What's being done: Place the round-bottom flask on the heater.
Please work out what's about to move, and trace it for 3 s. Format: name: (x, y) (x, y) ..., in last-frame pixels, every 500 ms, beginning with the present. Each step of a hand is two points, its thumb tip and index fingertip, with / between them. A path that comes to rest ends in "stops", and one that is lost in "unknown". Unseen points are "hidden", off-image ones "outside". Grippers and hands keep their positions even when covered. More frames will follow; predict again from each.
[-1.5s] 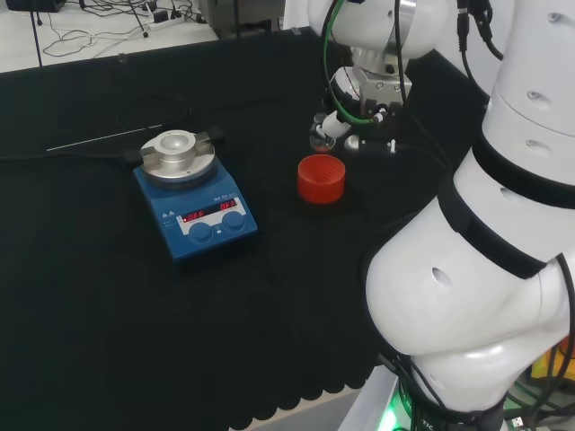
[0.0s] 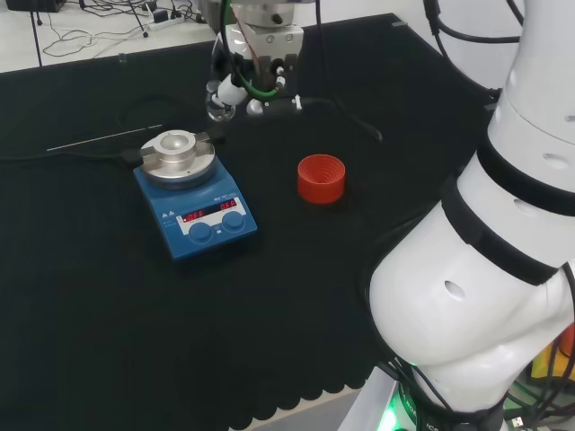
round-bottom glass flask: (219, 103) (200, 105) (180, 113) (172, 125) (172, 134) stops
robot hand: (217, 101)/(217, 79) (197, 101)/(197, 80) (177, 108)/(176, 87) (168, 120)/(167, 98) (168, 127)/(167, 105) (171, 127)/(171, 105) (174, 125)/(174, 102)

